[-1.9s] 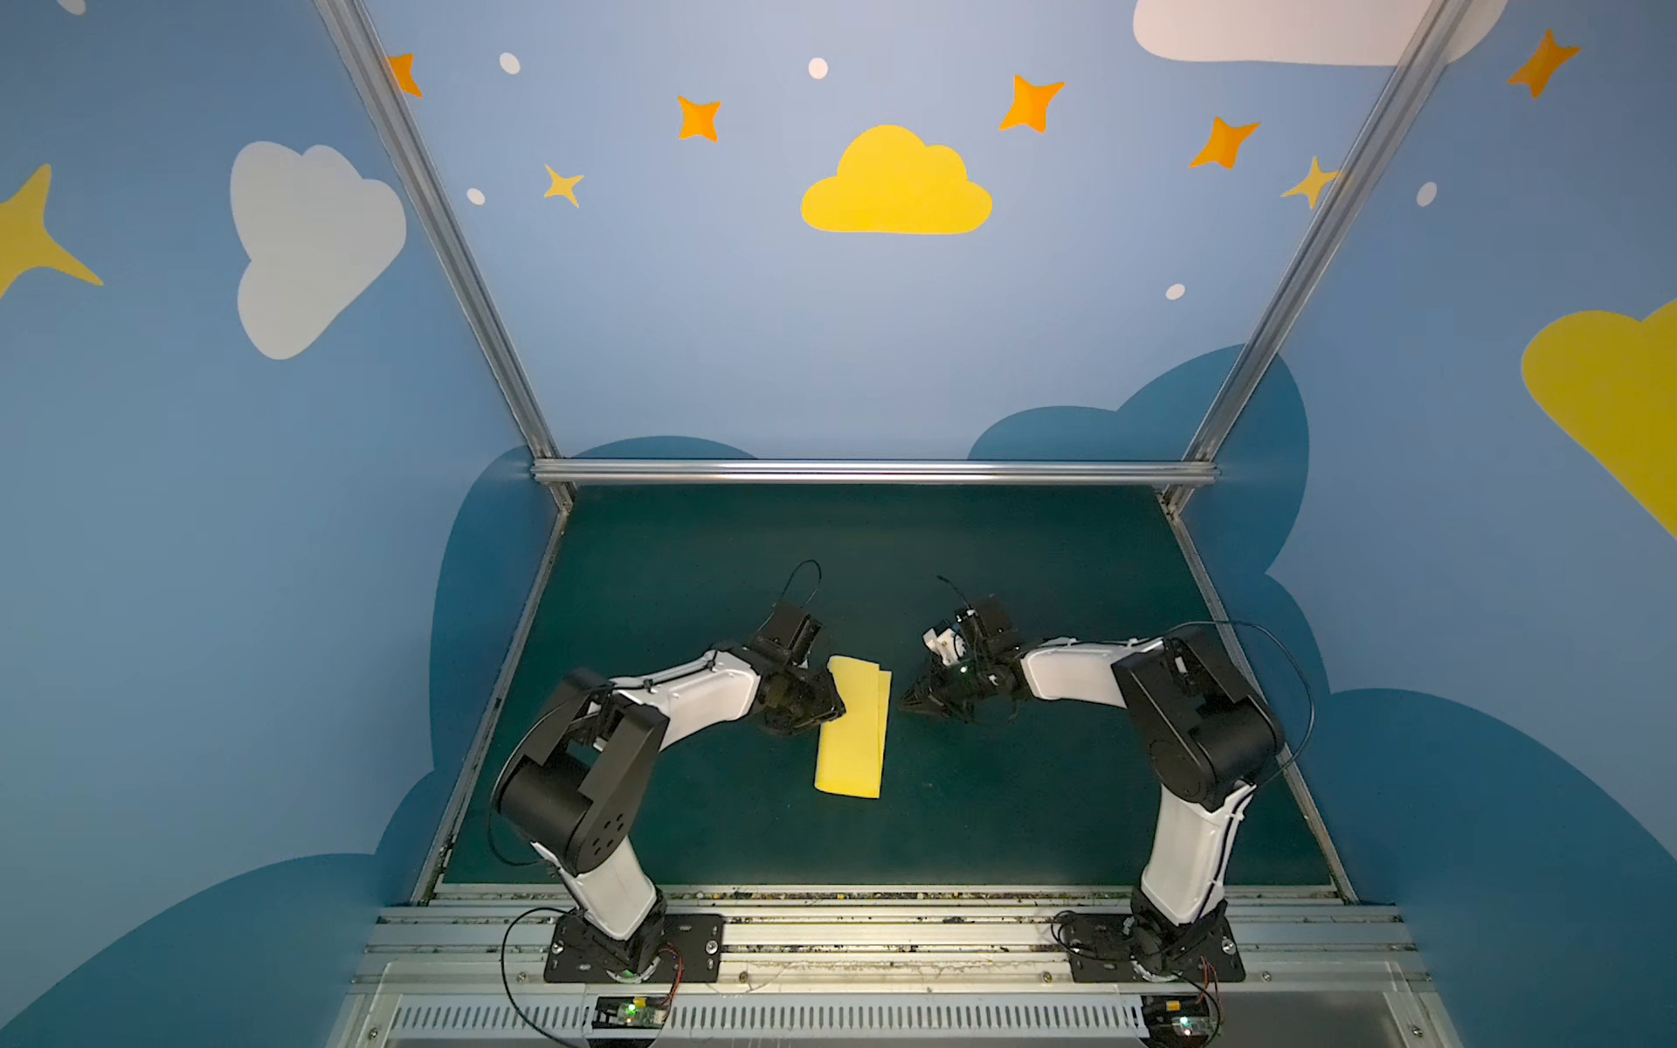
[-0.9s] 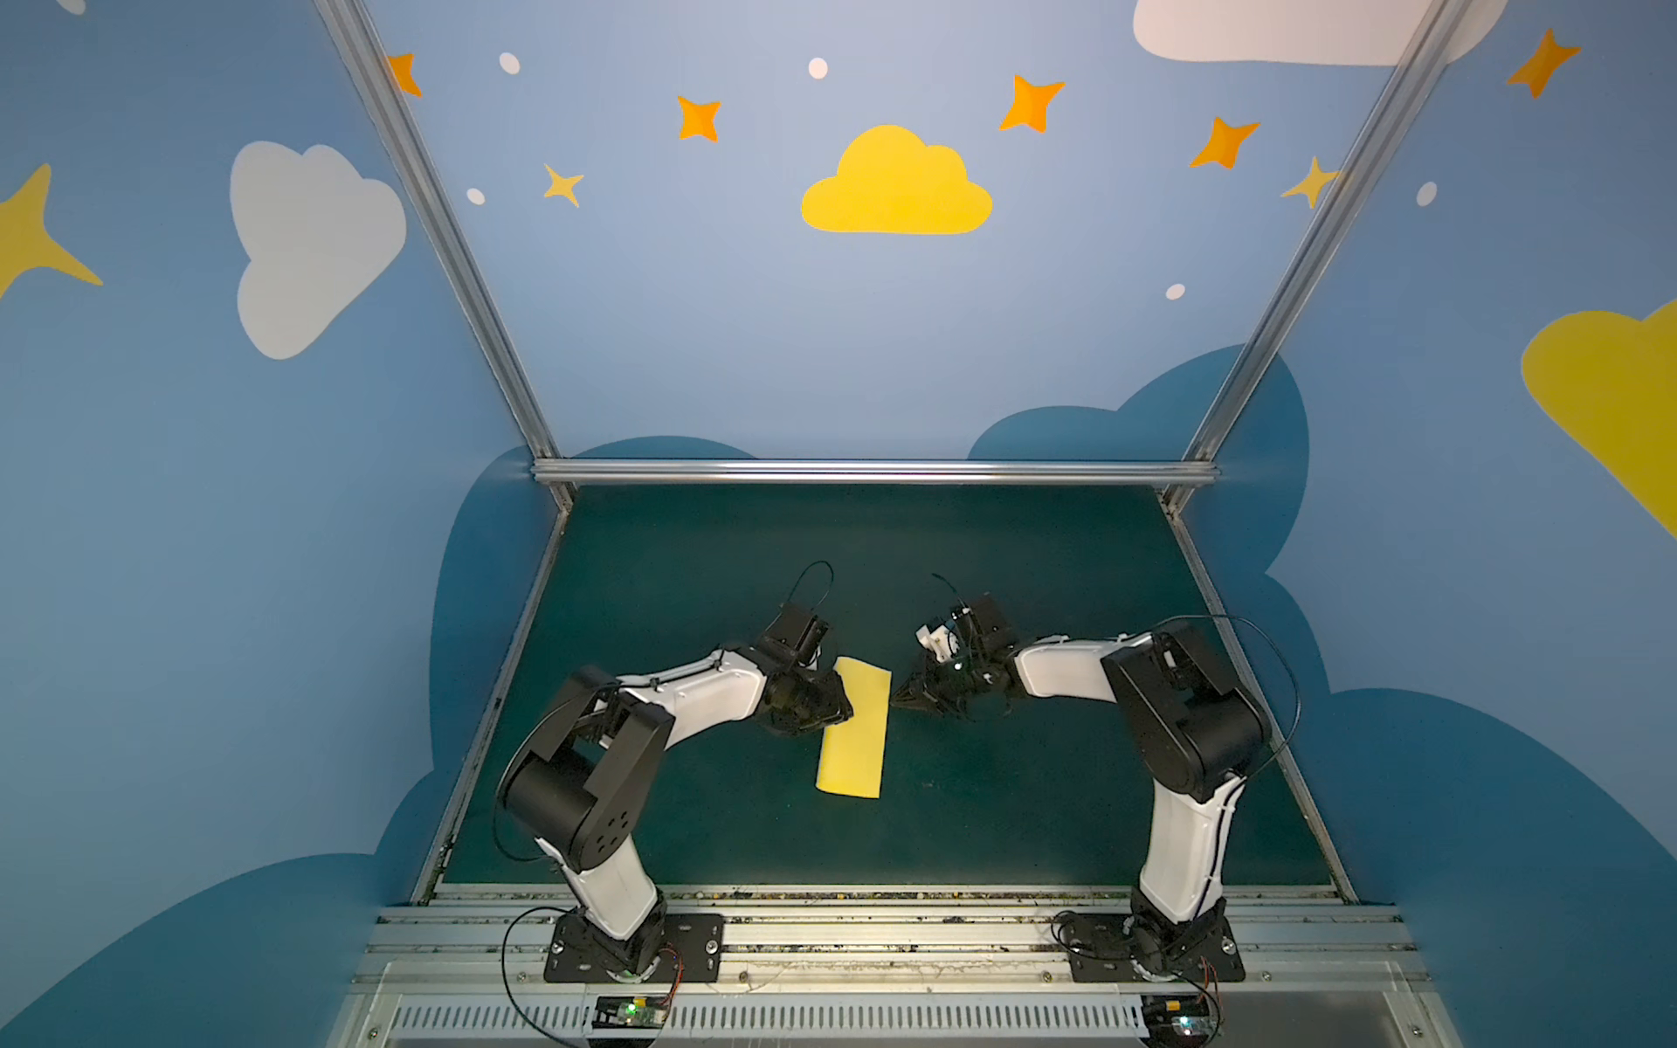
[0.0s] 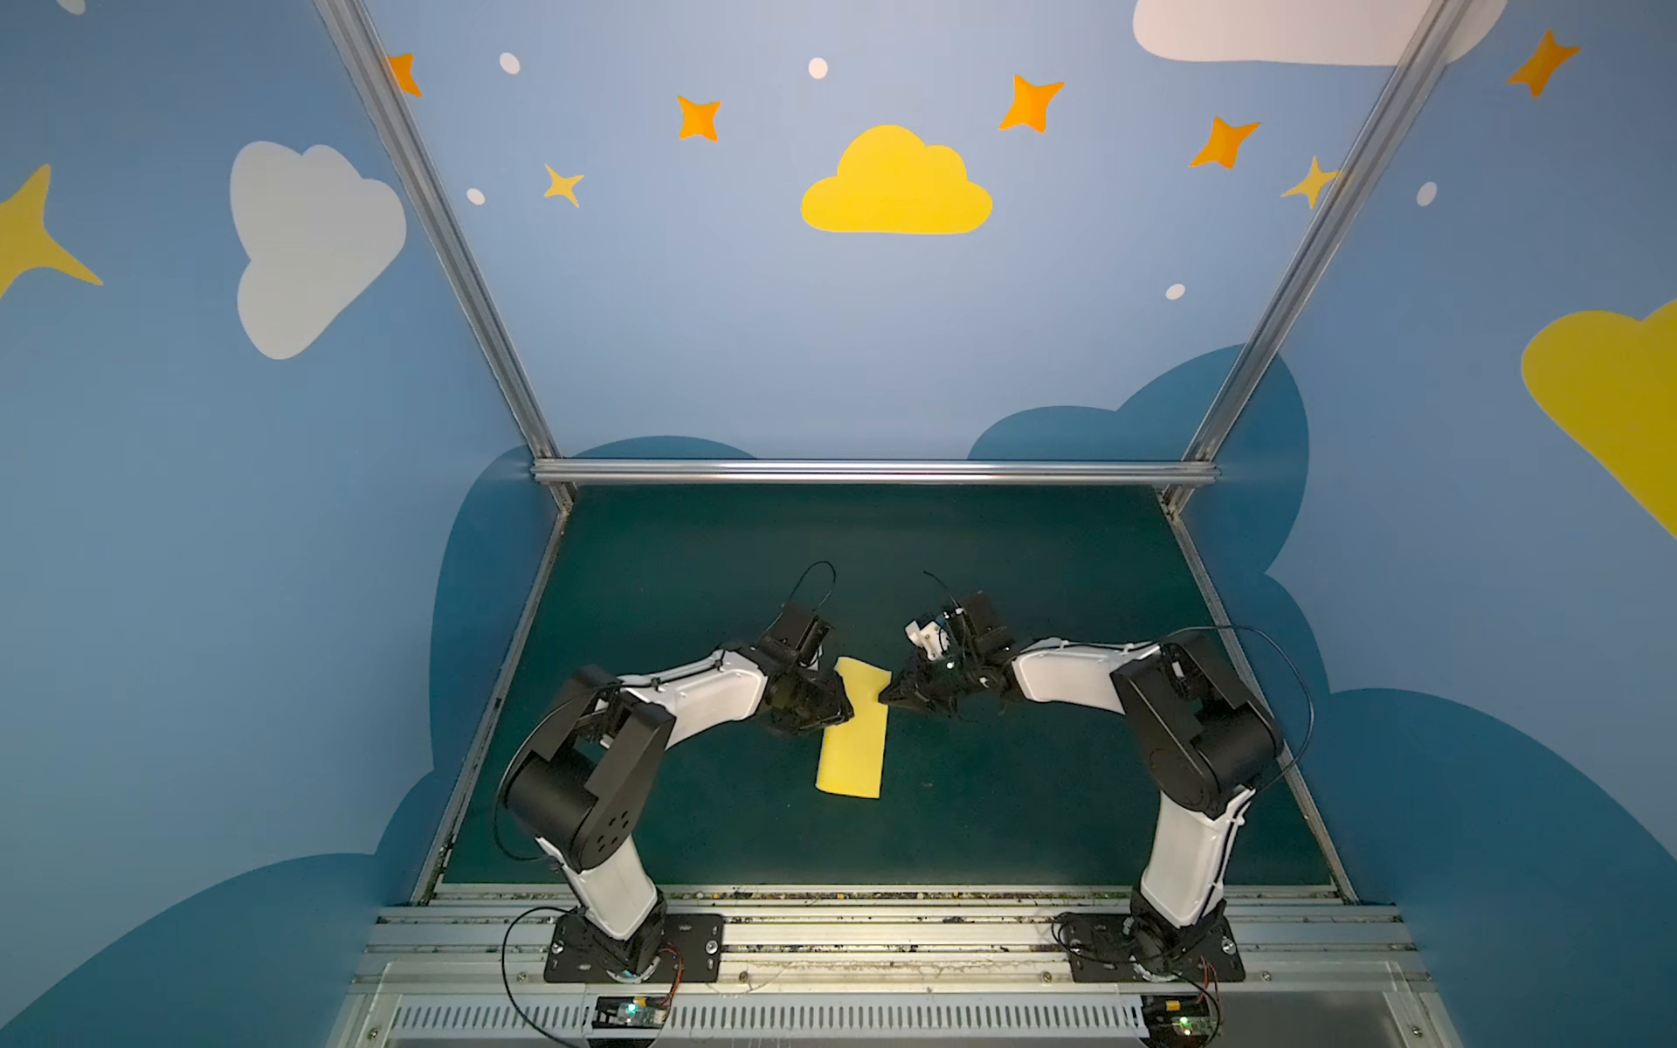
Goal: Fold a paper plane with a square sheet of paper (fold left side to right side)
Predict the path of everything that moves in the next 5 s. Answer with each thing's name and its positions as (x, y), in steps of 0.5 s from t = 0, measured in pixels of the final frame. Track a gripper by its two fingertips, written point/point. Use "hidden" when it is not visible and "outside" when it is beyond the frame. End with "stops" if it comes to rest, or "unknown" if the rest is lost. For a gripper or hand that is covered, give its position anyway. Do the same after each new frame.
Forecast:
robot's left gripper: (825, 719)/(854, 715) (826, 719)/(854, 715) (811, 689)/(846, 684) (858, 711)/(861, 711) (828, 734)/(829, 733) (839, 687)/(844, 686) (827, 703)/(830, 702) (836, 666)/(840, 665) stops

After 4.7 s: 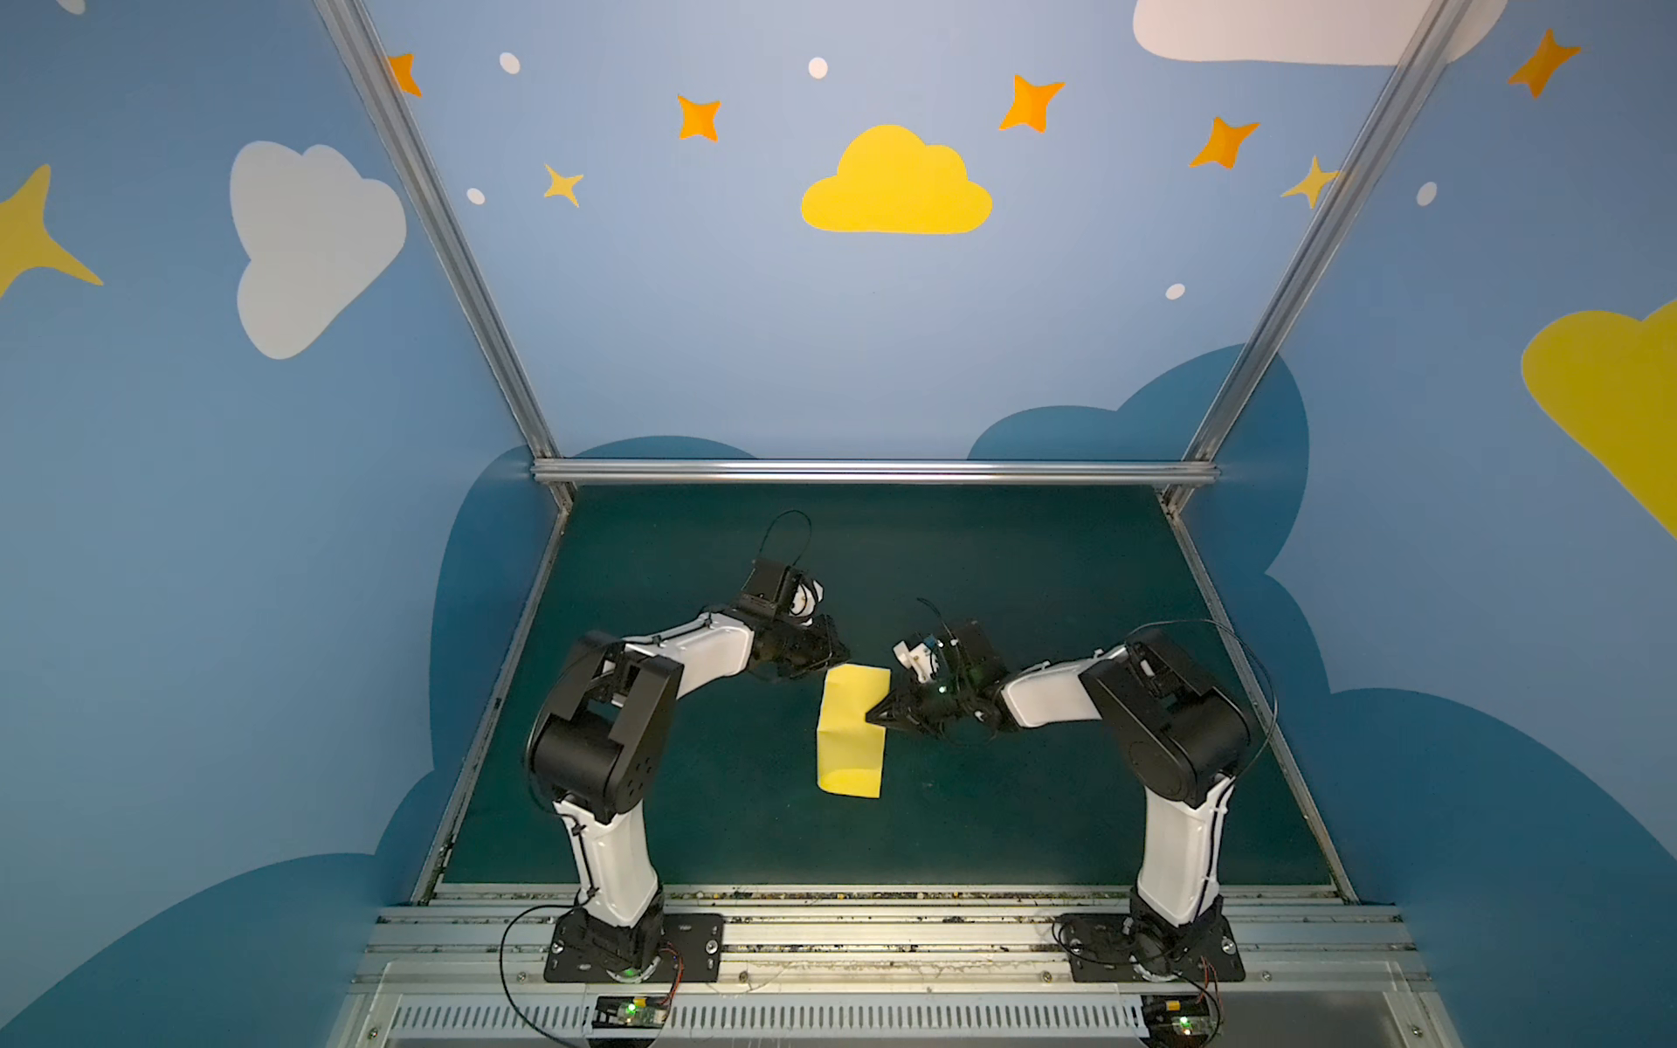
robot's left gripper: (845, 655)/(849, 654) (818, 667)/(818, 667) (841, 713)/(843, 713) (822, 768)/(822, 767) (801, 775)/(801, 775) (819, 715)/(823, 714) (841, 699)/(841, 699) (819, 695)/(819, 695) (838, 666)/(838, 666) (828, 673)/(828, 673) (835, 715)/(835, 715)

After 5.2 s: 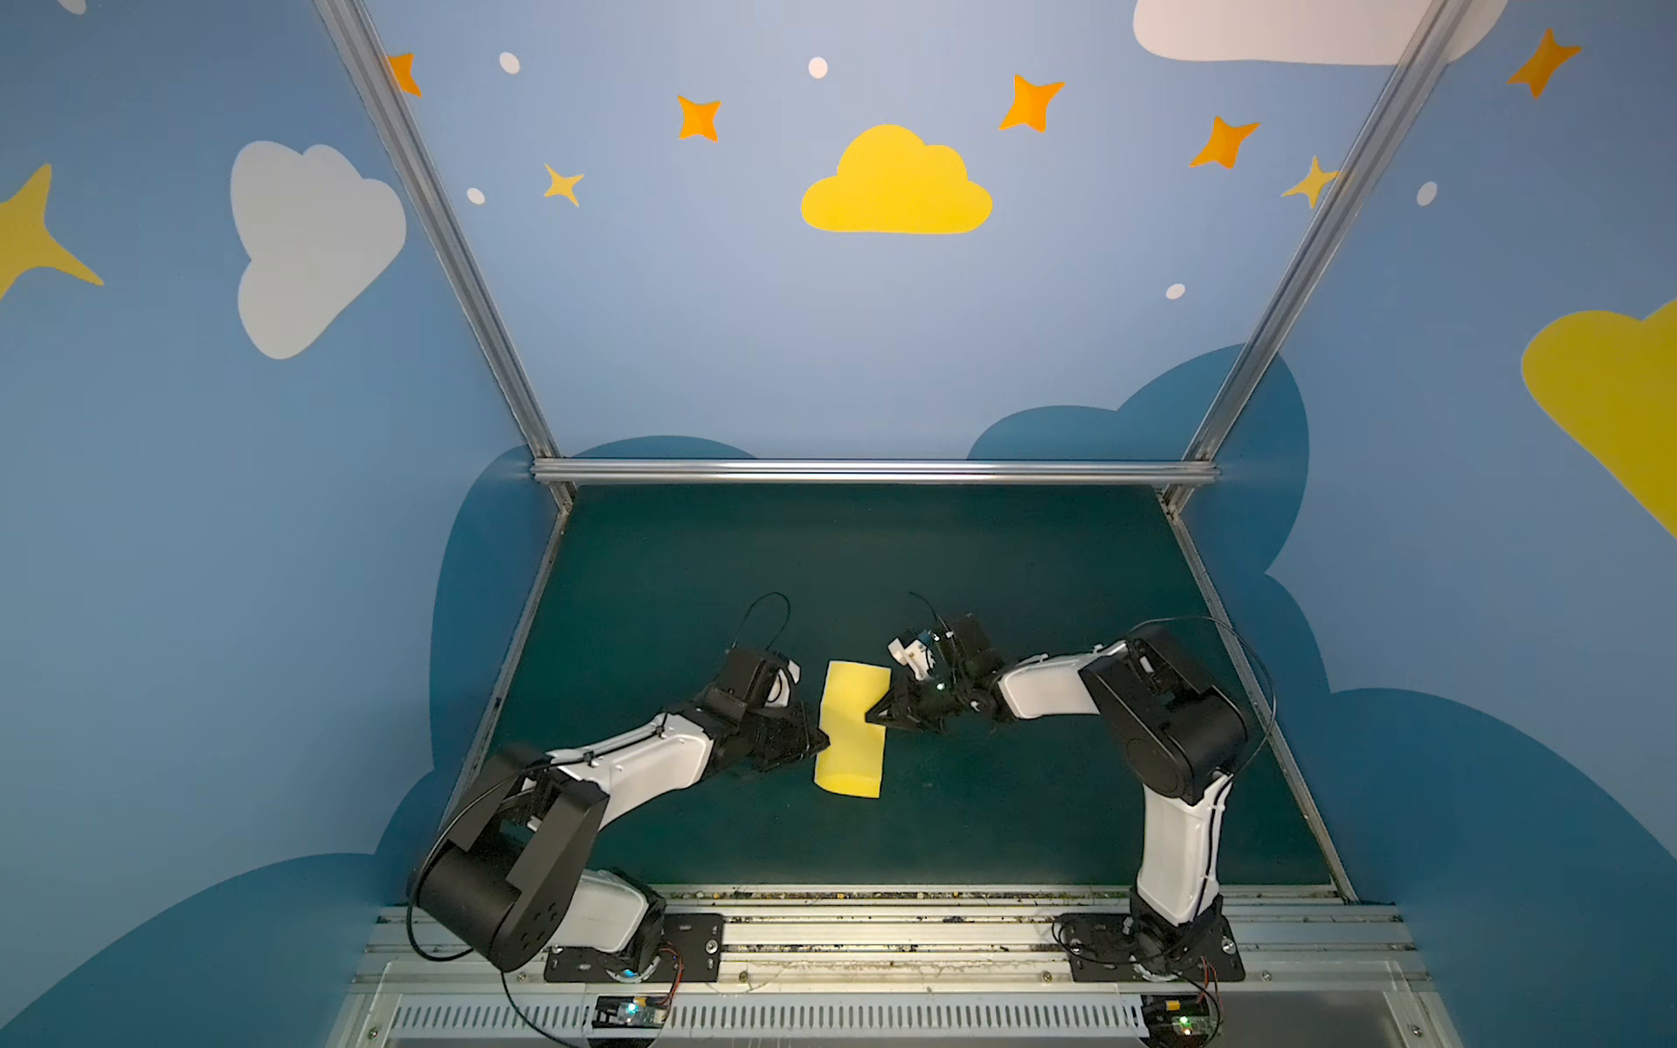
robot's left gripper: (829, 742)/(829, 742) (823, 760)/(823, 760) (833, 679)/(834, 679) stops
robot's right gripper: (870, 725)/(870, 725) (869, 724)/(869, 724) (869, 722)/(869, 722) (869, 723)/(869, 723) (869, 722)/(869, 722) (871, 715)/(871, 715) (824, 714)/(824, 714) (815, 716)/(815, 716) (815, 720)/(815, 720) (809, 744)/(809, 744) (805, 779)/(805, 779)

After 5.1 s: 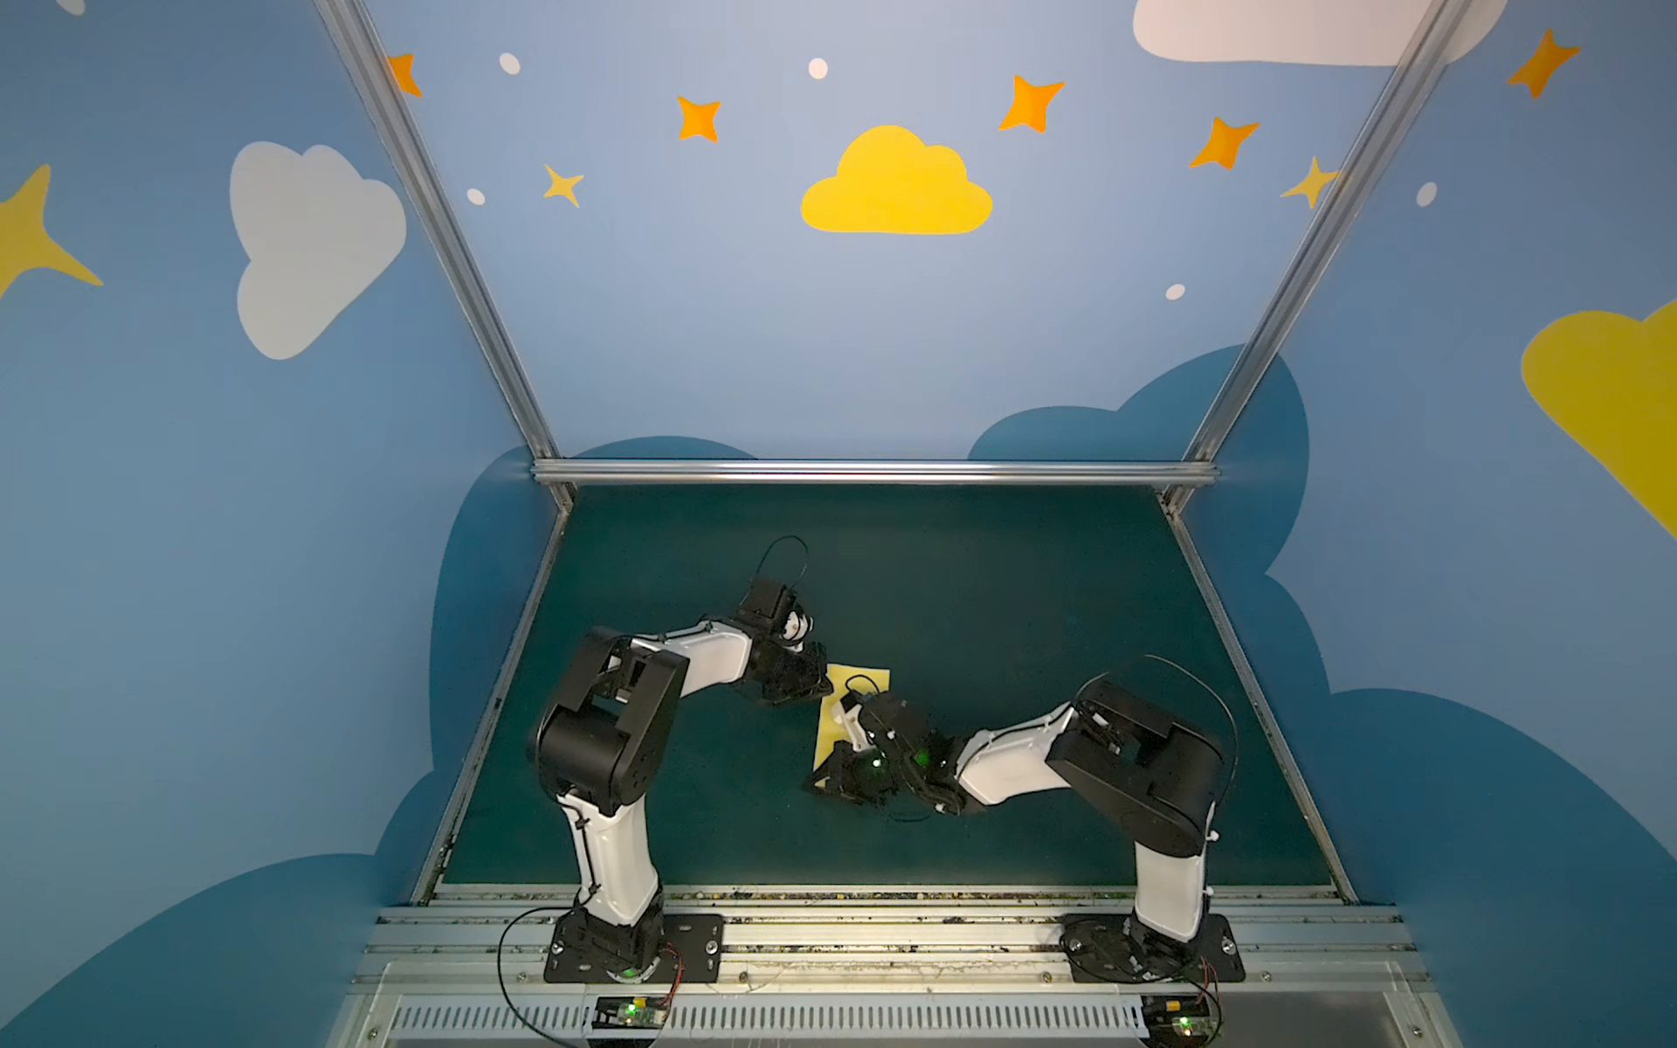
robot's left gripper: (832, 689)/(832, 689) (832, 689)/(832, 689) (832, 689)/(832, 689) (832, 688)/(832, 688) (825, 643)/(825, 643) (833, 672)/(833, 672) (830, 712)/(830, 712) (830, 673)/(830, 673) (829, 653)/(829, 653) (833, 689)/(833, 689) (833, 688)/(833, 688)
robot's right gripper: (806, 791)/(806, 791) (831, 798)/(831, 798) (822, 738)/(822, 738) (820, 749)/(820, 749) (822, 749)/(822, 749) (822, 749)/(822, 749) (822, 749)/(822, 749) (822, 749)/(822, 749) (822, 749)/(822, 749) (822, 749)/(822, 749) (831, 728)/(831, 728)

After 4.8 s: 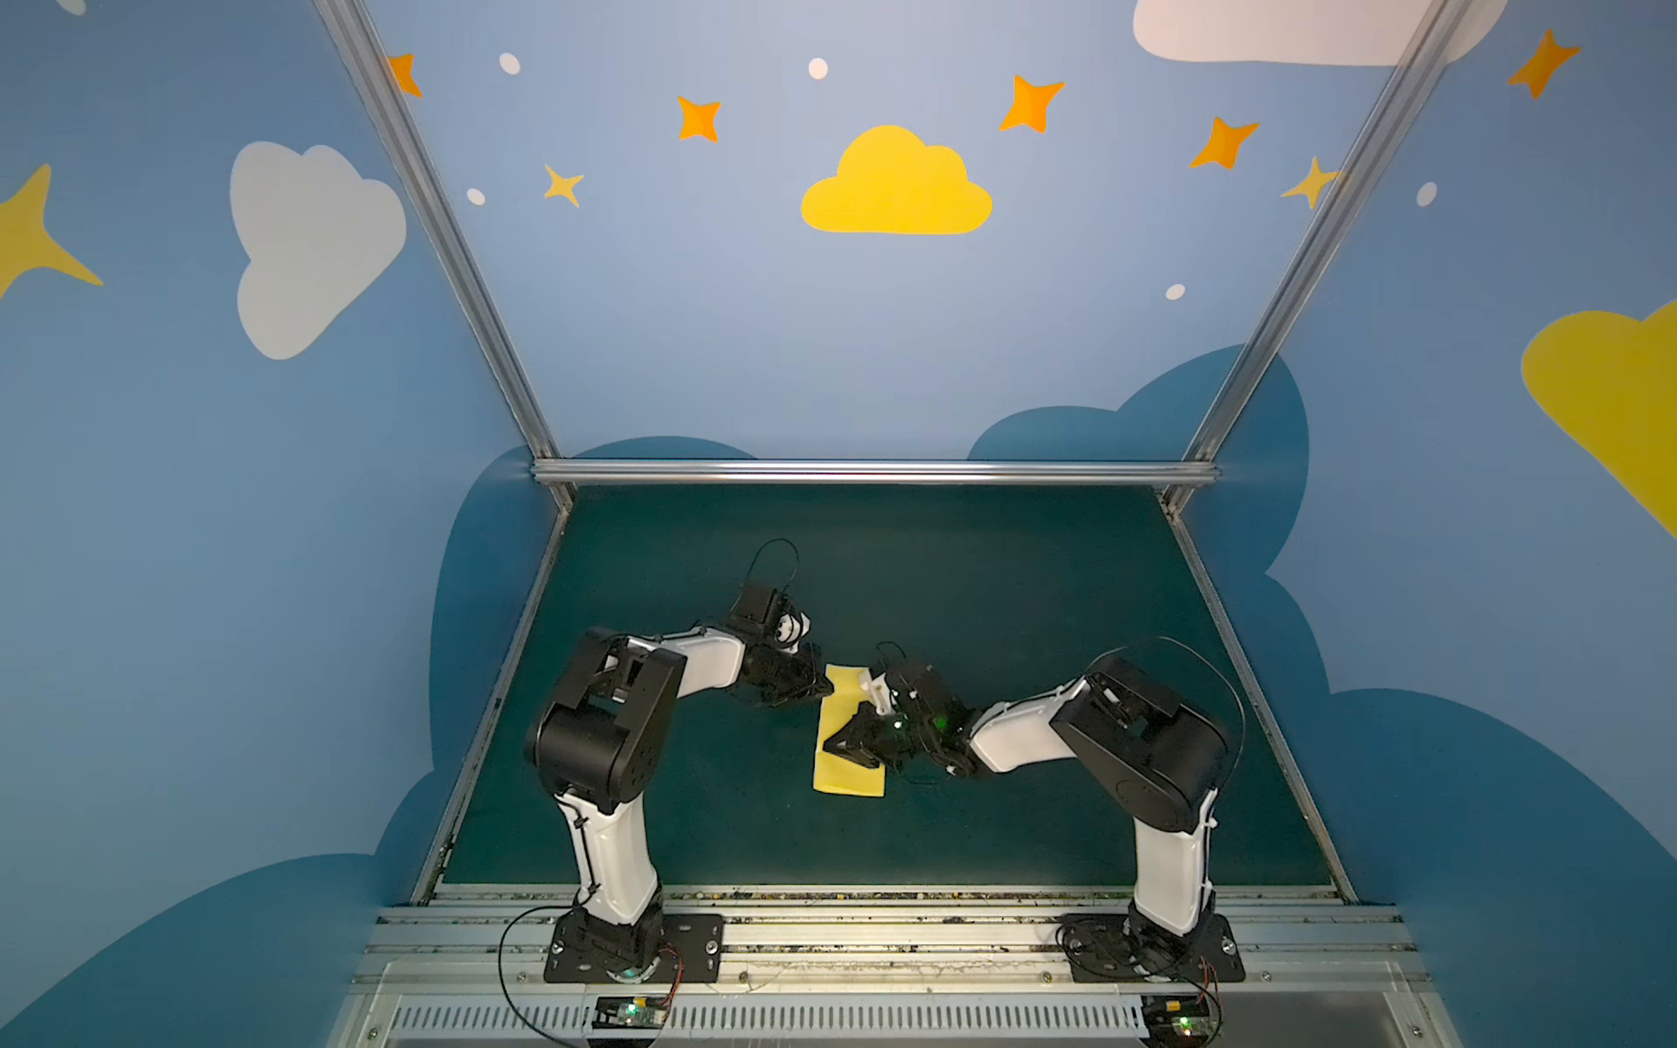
robot's left gripper: (833, 688)/(833, 688) (833, 688)/(833, 688) (833, 688)/(833, 688) (832, 688)/(832, 688) (832, 688)/(832, 688) (831, 688)/(831, 688) (829, 690)/(829, 690) (821, 701)/(821, 701) (806, 711)/(819, 706) (812, 768)/(829, 762) (833, 776)/(849, 771)
robot's right gripper: (826, 742)/(826, 742) (821, 710)/(821, 710) (816, 723)/(816, 723) (815, 748)/(815, 748) (819, 763)/(819, 763) (818, 789)/(818, 789) (836, 812)/(836, 812) (899, 750)/(905, 753) (893, 765)/(914, 774) (887, 766)/(907, 776) (903, 766)/(923, 776)

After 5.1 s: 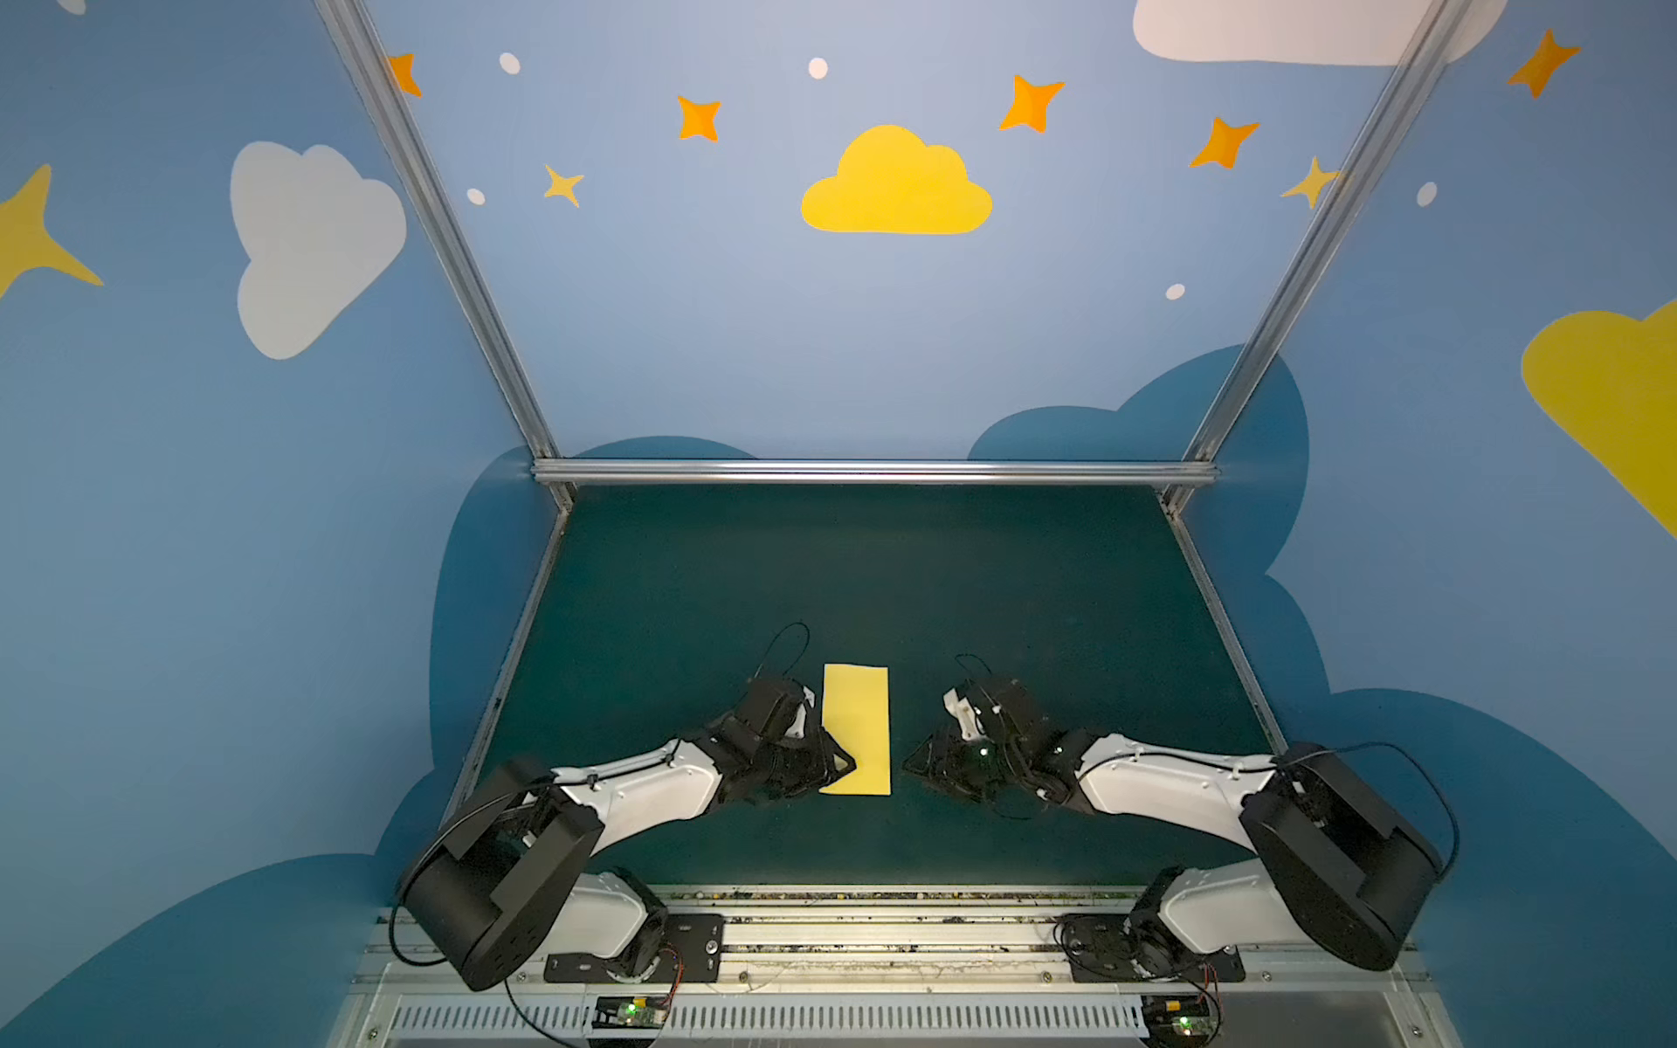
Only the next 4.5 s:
robot's left gripper: (839, 770)/(856, 765) (833, 690)/(849, 686) stops
robot's right gripper: (904, 765)/(923, 776) (888, 772)/(908, 782) (872, 779)/(893, 788) (864, 775)/(885, 786) (866, 776)/(883, 785) (870, 779)/(881, 785) (873, 782)/(880, 786) (873, 783)/(880, 786) (863, 773)/(871, 777) (862, 764)/(873, 771)

